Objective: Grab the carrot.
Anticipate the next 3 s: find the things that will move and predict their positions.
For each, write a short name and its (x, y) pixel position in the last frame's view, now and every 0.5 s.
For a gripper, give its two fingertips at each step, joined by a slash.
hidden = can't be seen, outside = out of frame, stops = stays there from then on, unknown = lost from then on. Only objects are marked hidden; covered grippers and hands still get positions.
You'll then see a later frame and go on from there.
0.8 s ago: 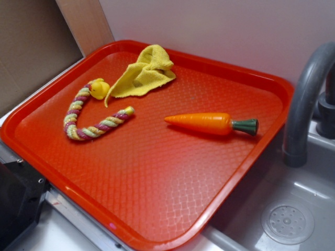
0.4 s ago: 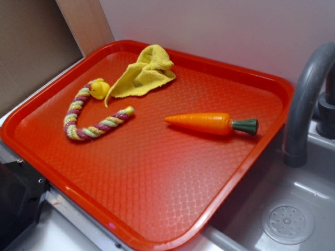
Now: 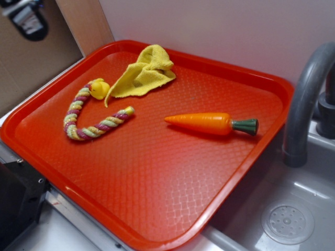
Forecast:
orange toy carrot: (212, 124) (212, 124) (212, 124) (212, 124) (215, 119) (204, 106) (151, 61)
robot's right gripper: (41, 9)/(48, 26) (139, 17)/(140, 49) (195, 57)/(194, 92) (219, 98)/(215, 131) (231, 108)/(226, 138) (229, 104)/(225, 129) (170, 47)/(177, 70)

